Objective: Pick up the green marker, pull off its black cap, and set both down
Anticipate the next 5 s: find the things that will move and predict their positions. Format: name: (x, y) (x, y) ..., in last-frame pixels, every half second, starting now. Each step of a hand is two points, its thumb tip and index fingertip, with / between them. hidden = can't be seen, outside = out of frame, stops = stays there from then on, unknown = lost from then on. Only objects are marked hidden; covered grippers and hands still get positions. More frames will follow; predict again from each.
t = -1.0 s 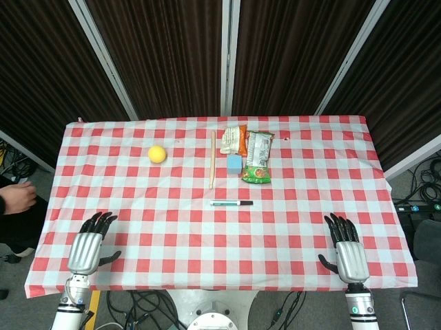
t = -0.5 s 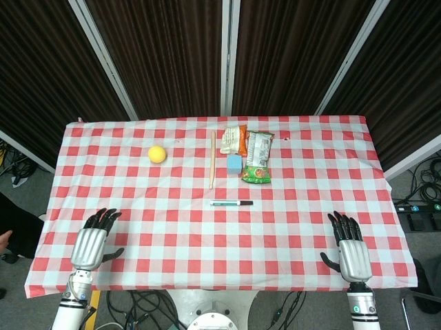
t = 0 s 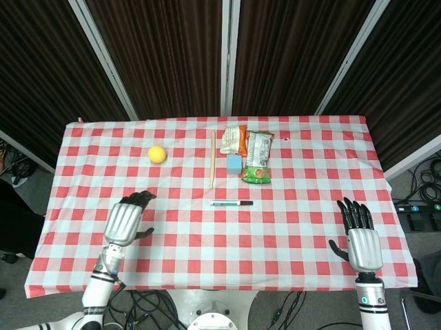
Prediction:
green marker: (227, 203) (227, 203) (227, 203) (227, 203) (227, 203) (227, 203) (228, 202) (237, 206) (239, 207) (239, 210) (241, 211)
black marker cap: (247, 203) (247, 203) (247, 203) (247, 203) (247, 203) (247, 203) (248, 200) (258, 203) (260, 204) (261, 207) (263, 209)
left robot hand: (153, 229)/(156, 197) (207, 225)/(214, 202) (219, 220)/(225, 196) (224, 212)/(229, 190) (223, 209)/(228, 190) (223, 207)/(226, 193) (224, 206)/(227, 194) (231, 211)/(236, 195) (231, 212)/(236, 195) (233, 215)/(238, 198) (235, 216)/(240, 199)
right robot hand: (329, 241)/(337, 201) (328, 243)/(335, 204) (327, 244)/(334, 204) (327, 243)/(333, 204) (325, 245)/(331, 206) (325, 245)/(331, 206) (325, 245)/(331, 206) (313, 230)/(313, 207) (281, 214)/(278, 200) (265, 211)/(260, 199) (262, 213)/(256, 202)

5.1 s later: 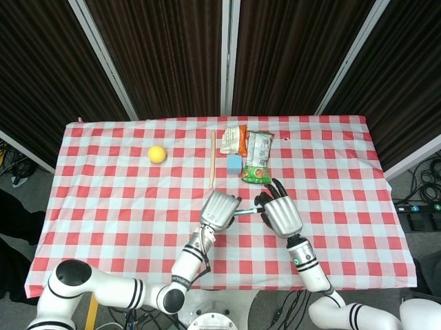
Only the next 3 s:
green marker: (241, 212) (241, 212) (240, 210) (227, 205) (213, 211) (210, 215) (210, 215)
black marker cap: (263, 210) (263, 210) (266, 210) (273, 208) (275, 209) (275, 204) (276, 201)
left robot hand: (235, 217)/(240, 199) (236, 216)/(240, 199) (233, 214)/(238, 196) (217, 210)/(221, 193) (204, 213)/(207, 196) (197, 211)/(201, 190) (139, 222)/(139, 188)
right robot hand: (262, 214)/(256, 203) (262, 214)/(258, 207) (263, 213)/(261, 207) (270, 210)/(268, 205) (272, 214)/(270, 206) (276, 219)/(269, 198) (325, 243)/(323, 209)

